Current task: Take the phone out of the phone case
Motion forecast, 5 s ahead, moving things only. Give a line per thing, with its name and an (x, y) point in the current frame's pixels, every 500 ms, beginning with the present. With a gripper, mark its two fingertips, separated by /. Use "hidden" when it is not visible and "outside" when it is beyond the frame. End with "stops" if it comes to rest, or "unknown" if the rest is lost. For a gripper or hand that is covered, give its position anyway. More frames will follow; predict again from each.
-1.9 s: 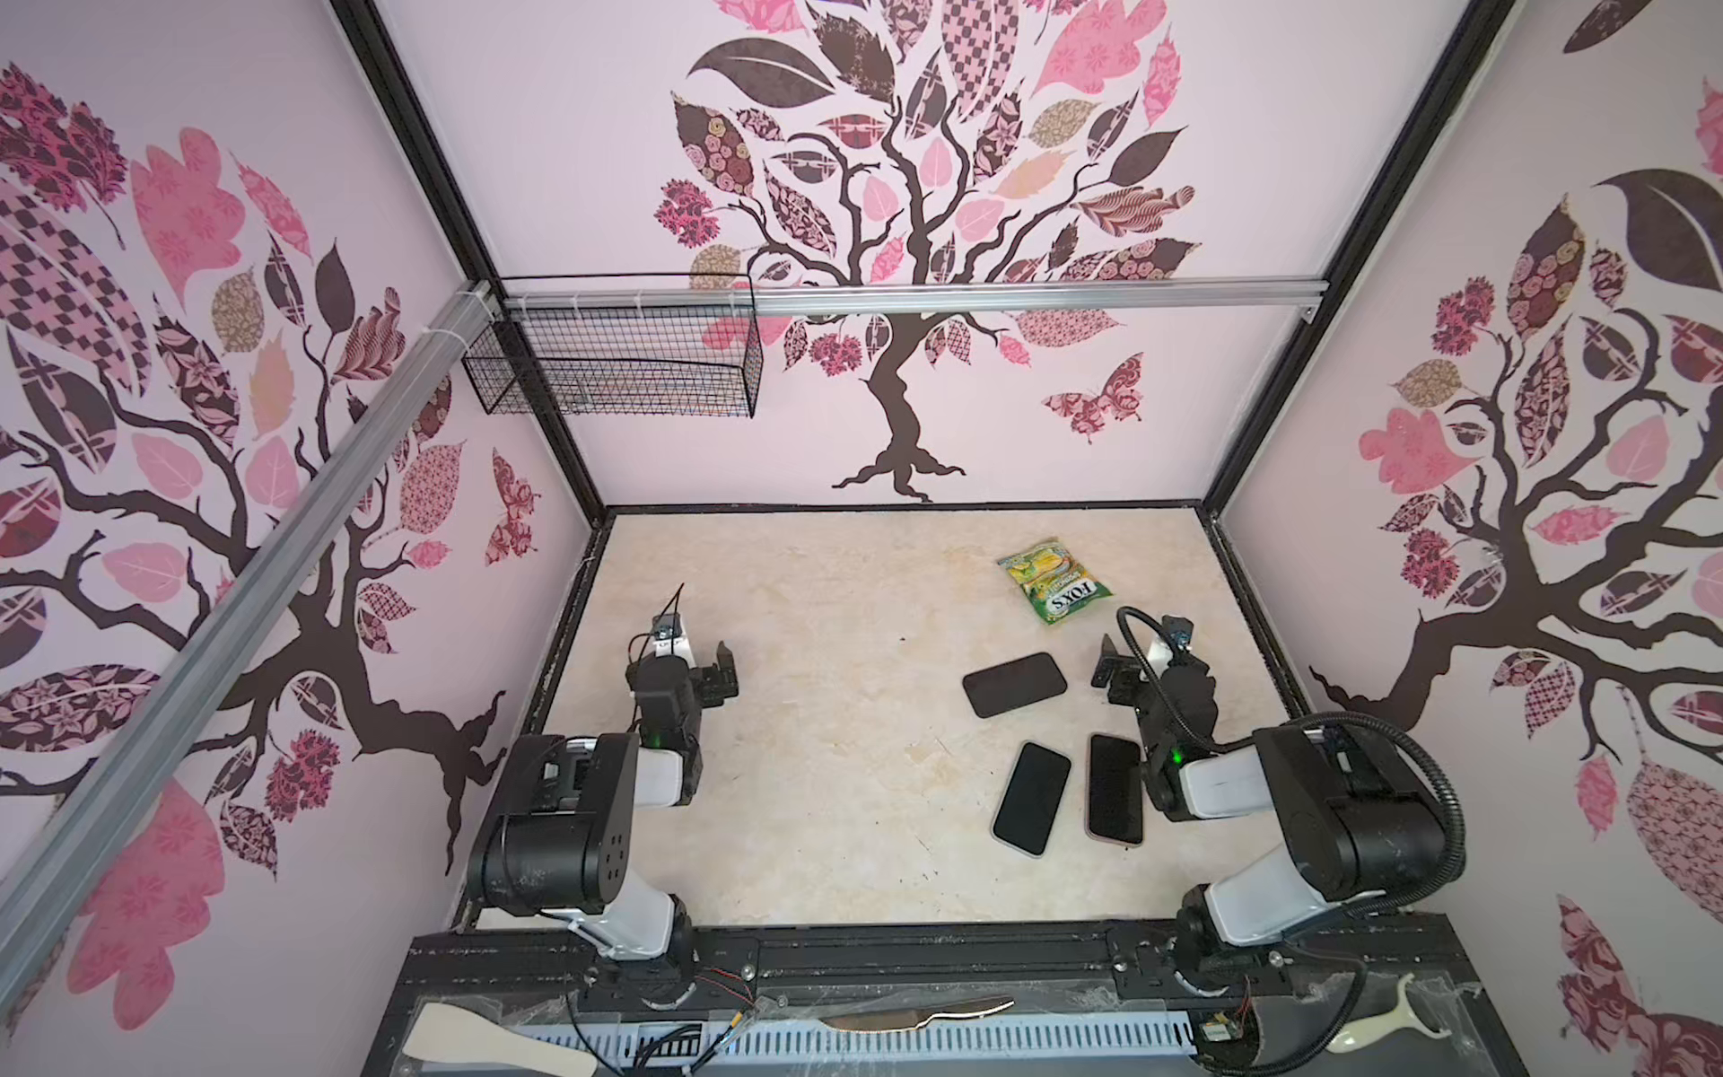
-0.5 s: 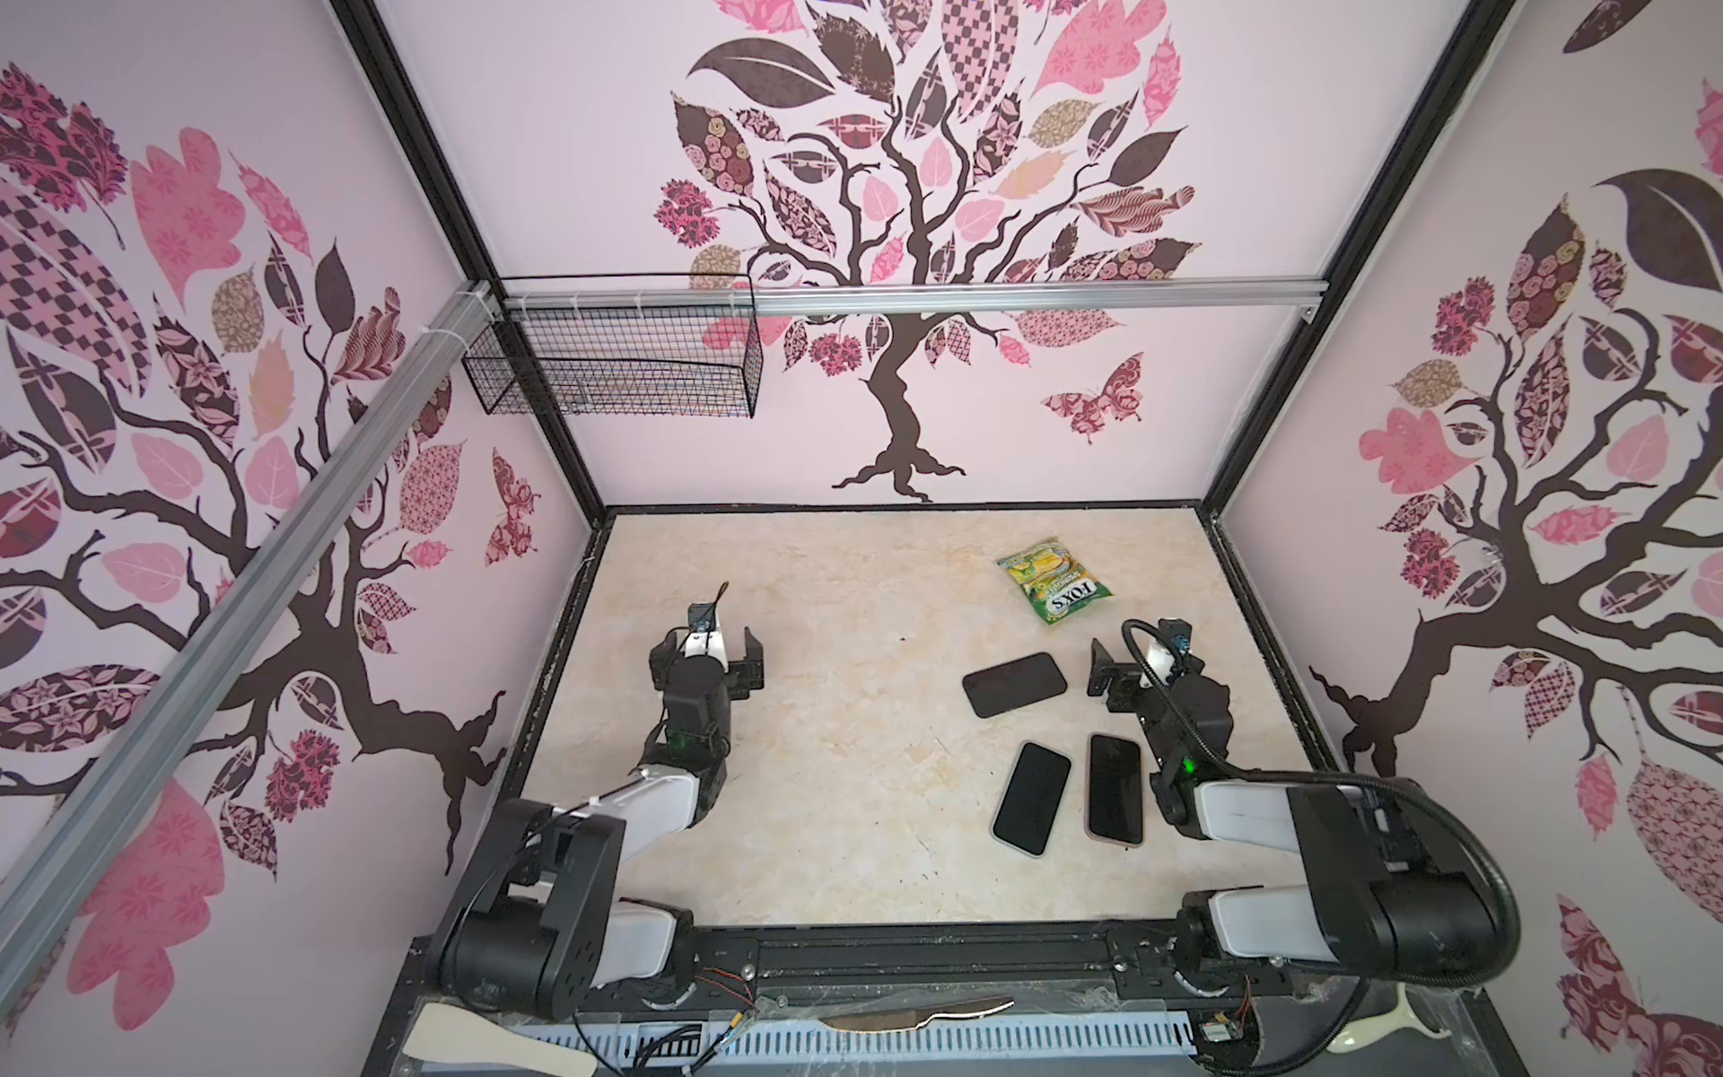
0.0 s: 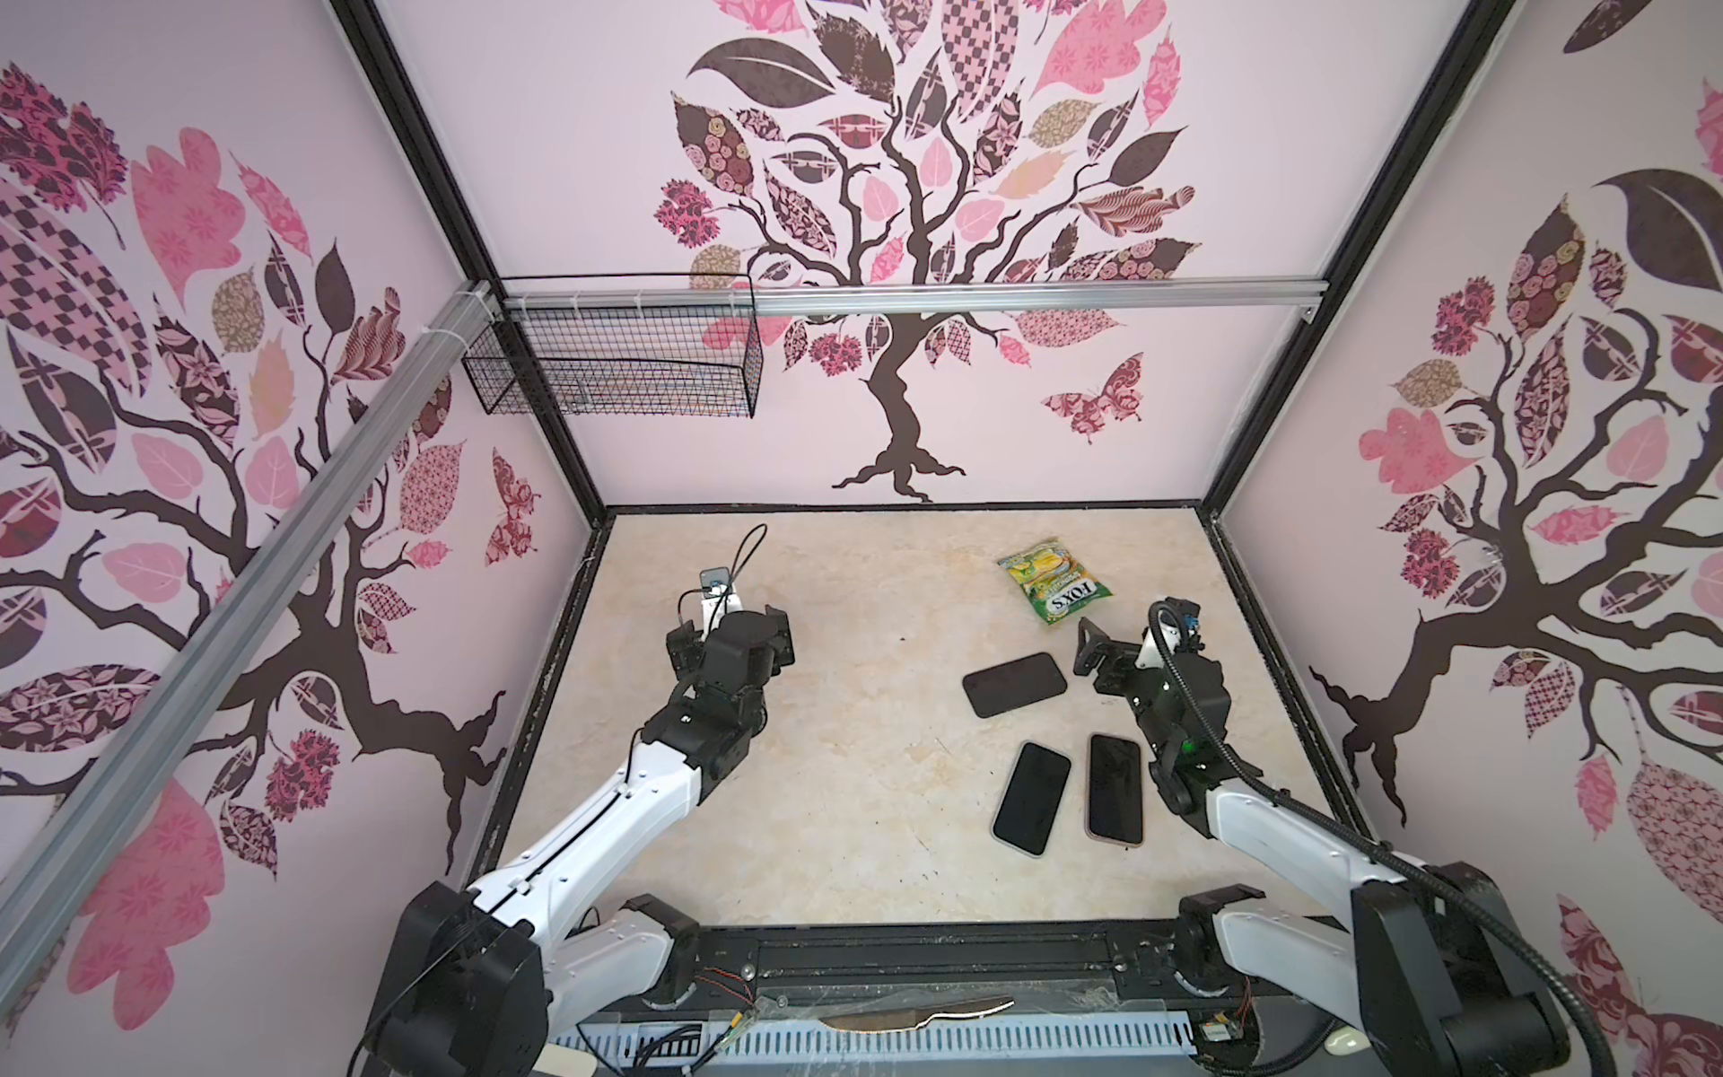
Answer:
black phone in dark case: (1015, 684) (1015, 684) (1015, 684) (1015, 684) (988, 673) (966, 665) (958, 659) (954, 662) (949, 694) (944, 722) (940, 726)
robot's left gripper: (694, 623)/(765, 609) (762, 668)/(830, 659) (817, 673)/(881, 671) (816, 673)/(881, 671) (803, 668)/(867, 660) (766, 682)/(828, 664) (763, 693)/(825, 675) (762, 693)/(825, 675) (820, 706)/(875, 698) (880, 716)/(918, 711) (907, 726)/(929, 725)
robot's right gripper: (1083, 620)/(1143, 630) (1060, 634)/(1114, 659) (1030, 661)/(1076, 690) (1021, 669)/(1066, 699) (986, 646)/(1032, 671) (940, 634)/(991, 650) (930, 624)/(982, 634) (934, 631)/(978, 637) (929, 663)/(972, 677) (934, 686)/(969, 714) (934, 677)/(961, 713)

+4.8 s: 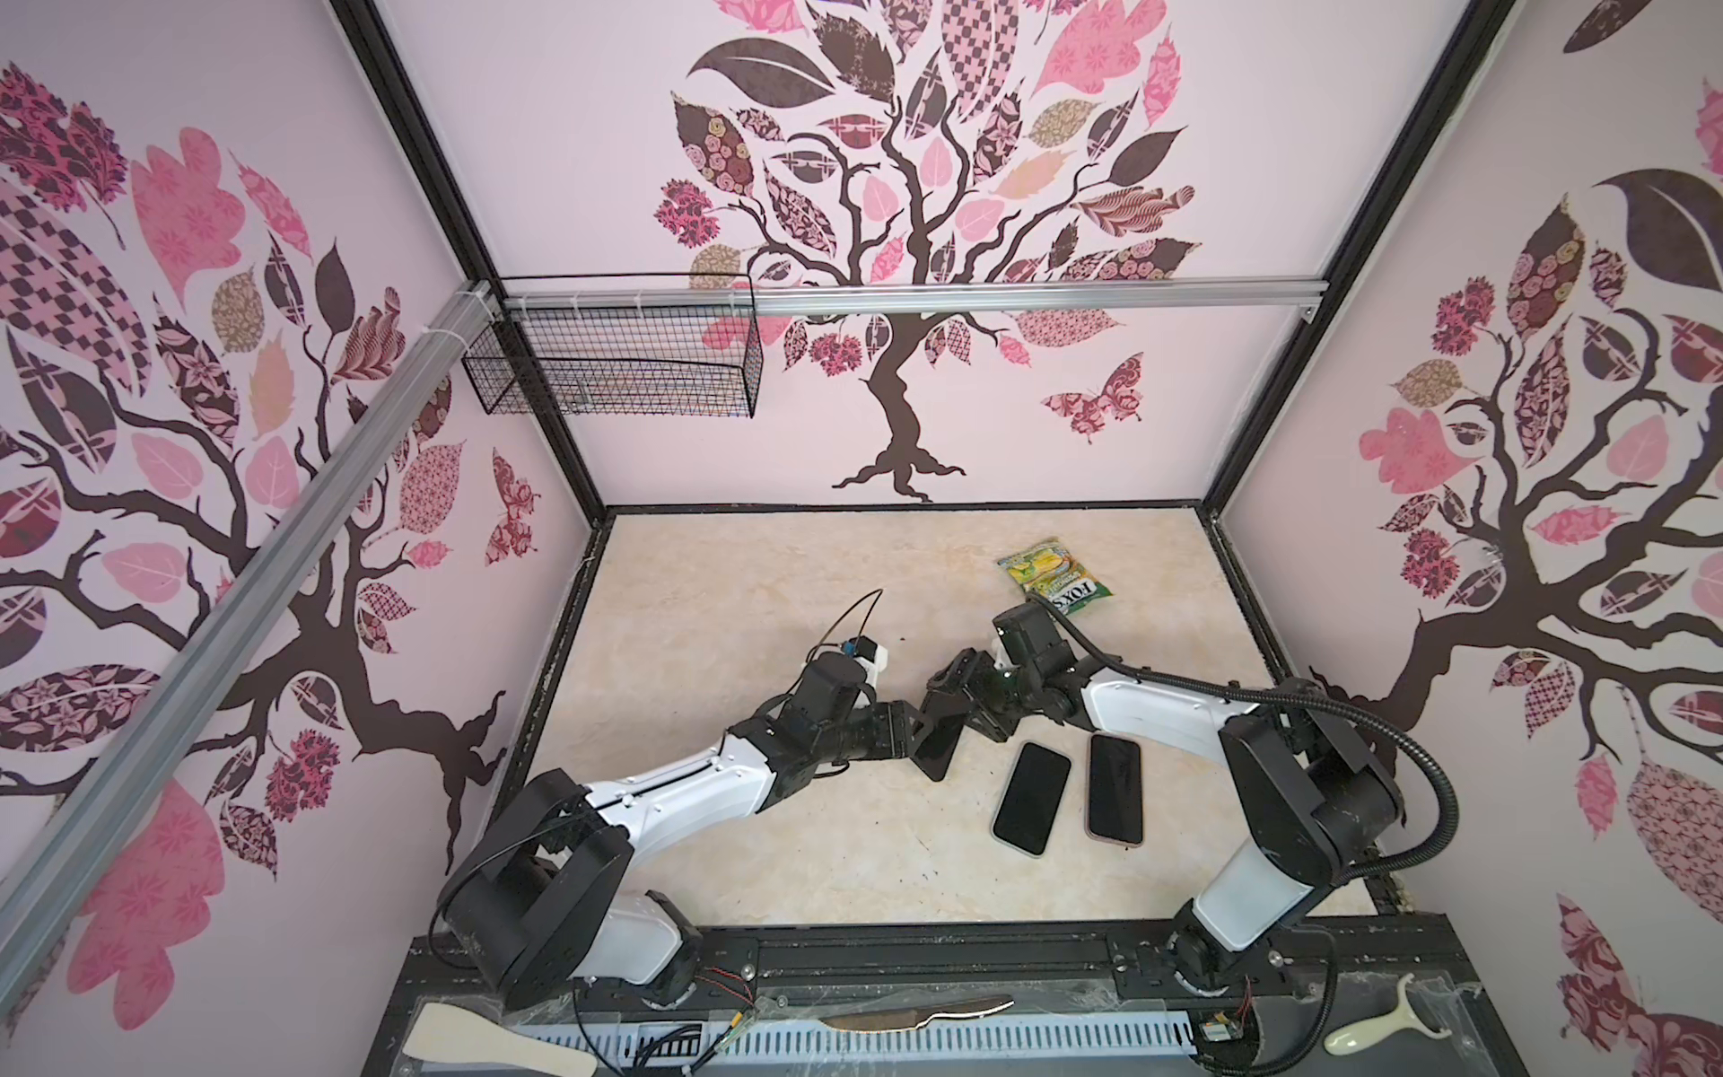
black phone in dark case: (942, 730) (937, 720) (933, 706) (928, 690) (923, 672) (917, 619) (928, 605) (944, 607) stops
robot's left gripper: (902, 726)/(931, 724) (913, 729)/(928, 728) (921, 729)/(926, 729) (912, 704)/(916, 704) (904, 687)/(909, 688) (899, 646)/(903, 646) (910, 631)/(912, 632) (928, 638)/(930, 638) stops
robot's right gripper: (932, 683)/(962, 716) (933, 673)/(958, 711) (938, 672)/(963, 711) (976, 614)/(1016, 646) (991, 649)/(1032, 641) (976, 685)/(985, 669) (970, 653)/(960, 639) (950, 653)/(940, 646) stops

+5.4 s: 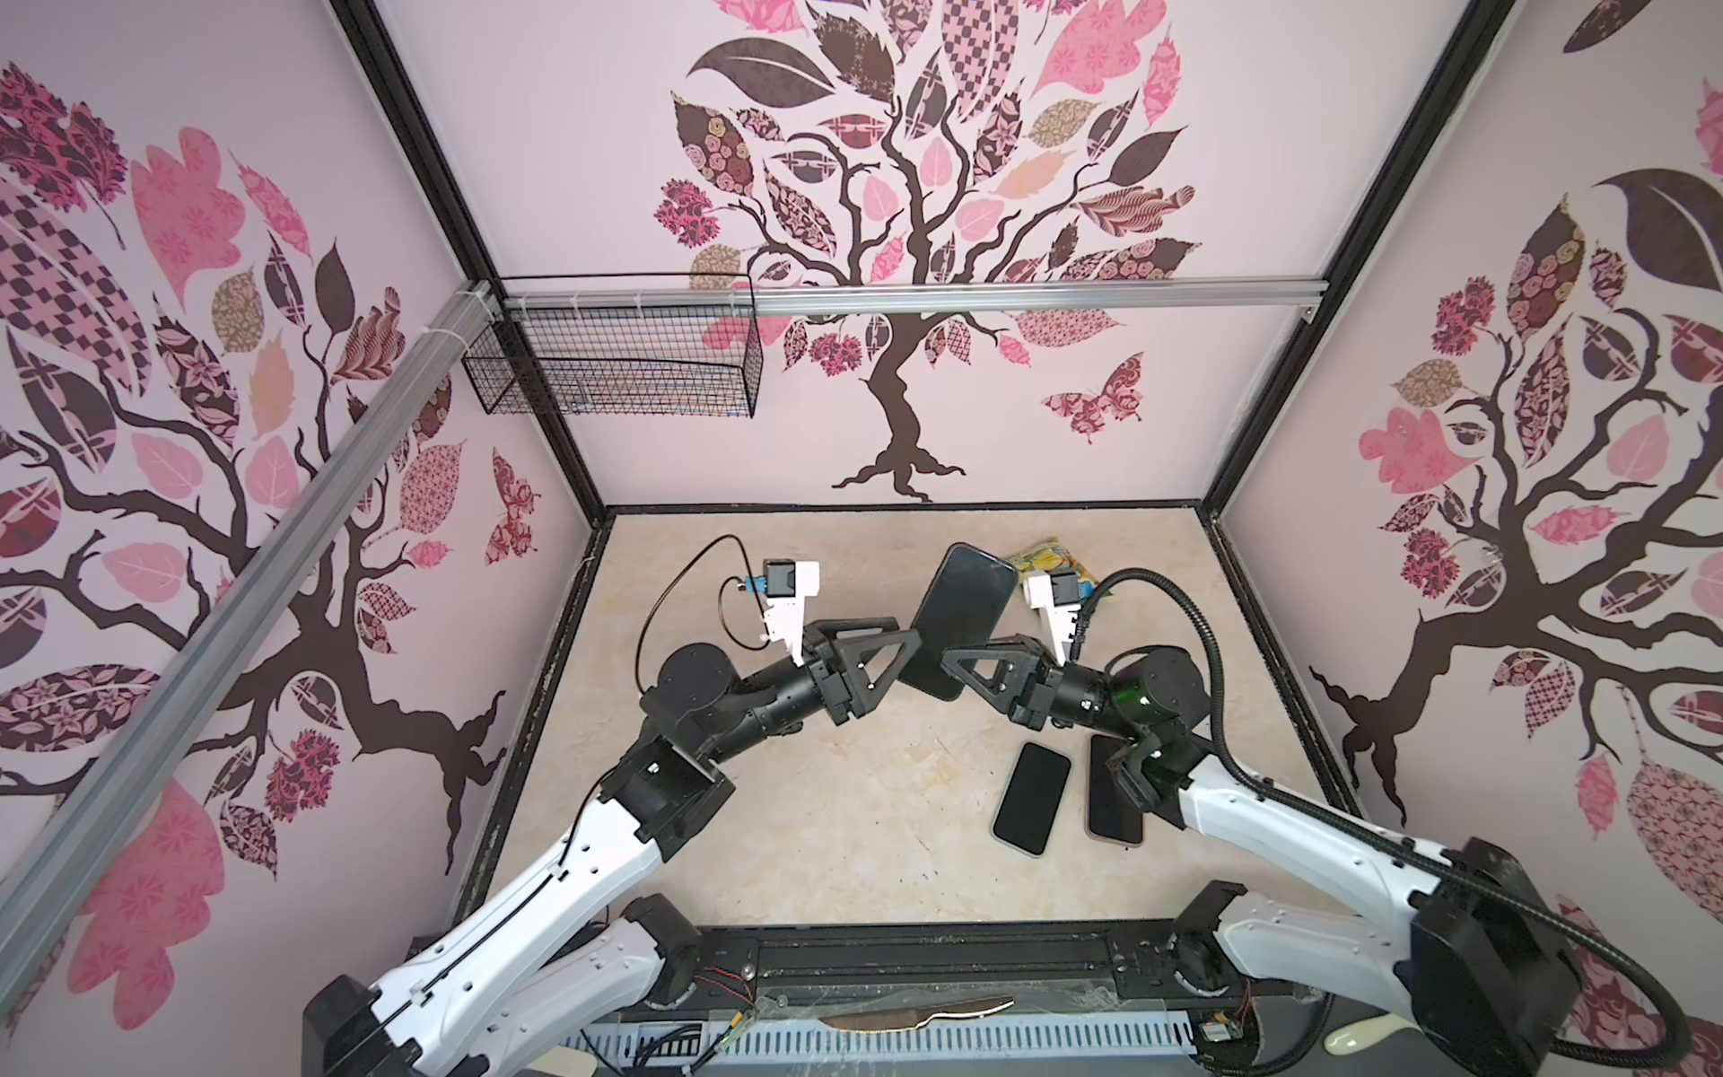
black phone in dark case: (959, 622) (980, 617) (981, 634) (983, 652) (976, 641) (967, 634) (956, 630) (950, 650) (948, 660) stops
robot's left gripper: (898, 624)/(919, 637) (864, 614)/(899, 653) (922, 633)/(941, 677) (927, 623)/(947, 664) (874, 559)/(905, 598) (894, 552)/(913, 571) (924, 565)/(940, 579) (940, 580)/(950, 589) (952, 589)/(955, 594) (949, 602)/(951, 609) (947, 620)/(947, 629)
robot's right gripper: (944, 655)/(943, 652) (967, 649)/(970, 642) (971, 656)/(974, 649) (975, 676)/(978, 668) (972, 679)/(975, 671) (952, 663)/(953, 657) (946, 666)/(945, 661) (940, 686)/(939, 680) (939, 694)/(937, 687) (930, 686)/(929, 677) (927, 681)/(926, 671)

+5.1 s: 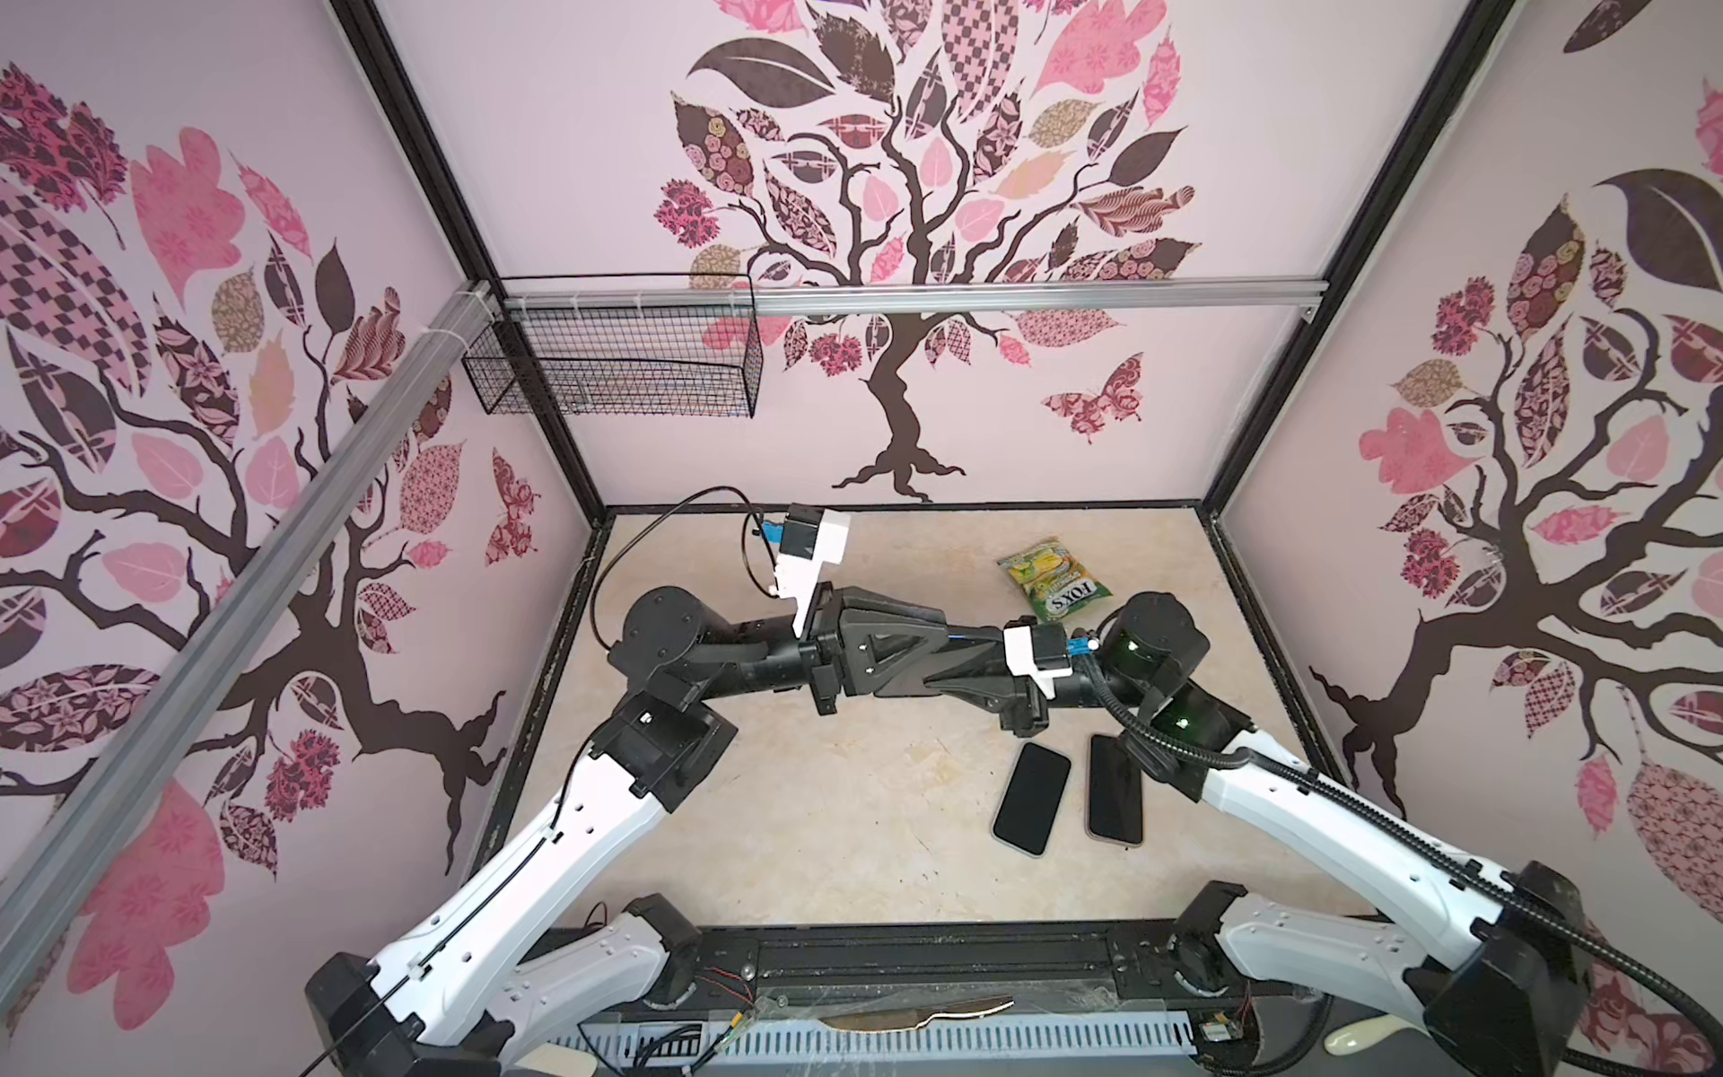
black phone in dark case: (940, 660) (945, 633) (942, 633) (942, 641) (947, 636) (952, 631) (951, 638) (956, 651) (961, 639) stops
robot's left gripper: (946, 622)/(946, 631) (913, 592)/(928, 641) (919, 597)/(948, 647) (940, 616)/(944, 623) (943, 607)/(944, 610) (947, 604)/(949, 607) (937, 593)/(953, 625) (892, 573)/(925, 652) (909, 621)/(925, 673) (944, 622)/(958, 664) (930, 602)/(949, 643)

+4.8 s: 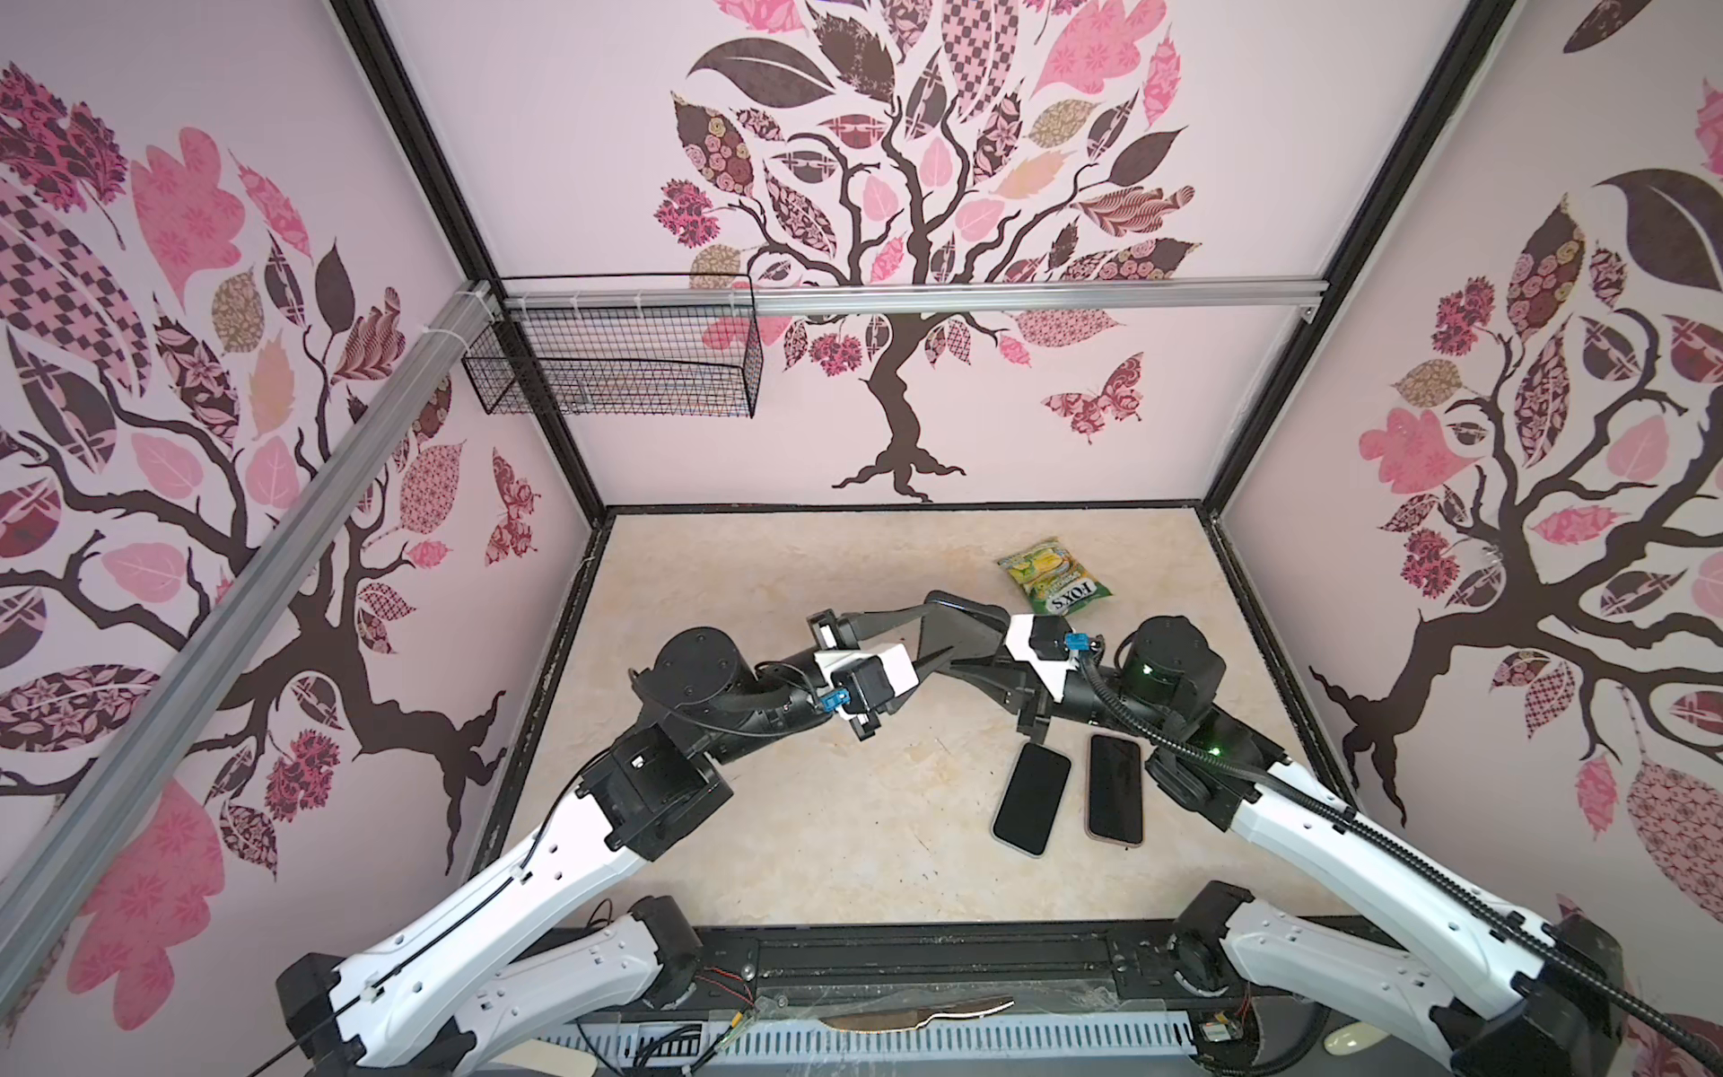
black phone in dark case: (964, 635) (966, 633) (966, 635) (969, 633) (966, 633) (959, 641) (965, 670) stops
robot's left gripper: (936, 606)/(953, 646) (928, 601)/(947, 642) (932, 603)/(951, 644) (936, 600)/(954, 641) (939, 599)/(957, 638) (945, 609)/(960, 646) (946, 654)/(953, 690) (950, 672)/(952, 709) stops
robot's right gripper: (951, 667)/(953, 659) (952, 667)/(954, 658) (952, 670)/(953, 662) (953, 671)/(955, 663) (954, 672)/(956, 664) (951, 680)/(952, 671) (950, 703)/(950, 694) (950, 709)/(950, 699) stops

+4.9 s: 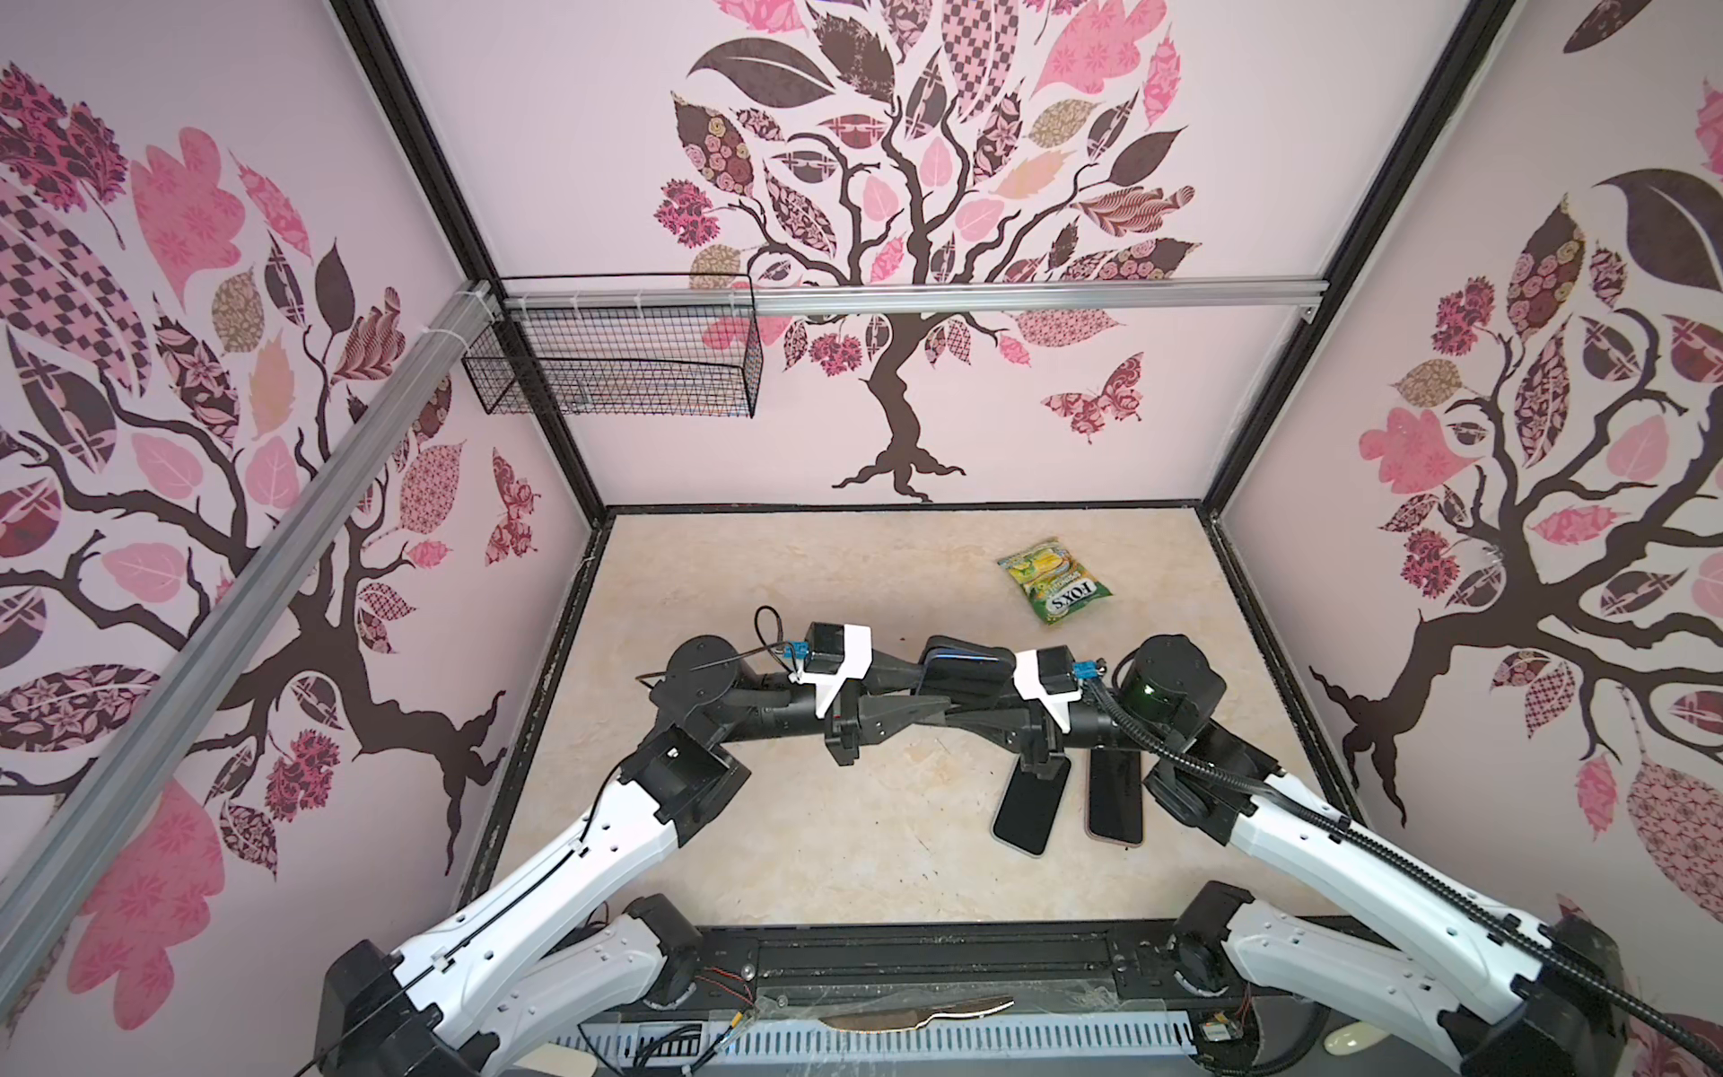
black phone in dark case: (966, 679) (966, 684) (962, 699) (921, 696) (903, 712) (906, 729) (911, 740) (913, 745) stops
robot's left gripper: (952, 684)/(954, 707) (951, 692)/(952, 699) (955, 698)/(956, 704) (915, 687)/(917, 692) (902, 712)/(903, 718) (905, 730)/(906, 735) (906, 743)/(907, 749) (907, 748)/(907, 754) (907, 749)/(908, 755) (904, 750)/(905, 755) (915, 760)/(915, 765)
robot's right gripper: (945, 717)/(945, 708) (945, 722)/(945, 713) (952, 725)/(954, 684) (980, 736)/(1002, 681) (973, 692)/(1002, 656) (973, 687)/(991, 660) (955, 715)/(965, 683) (934, 724)/(942, 692) stops

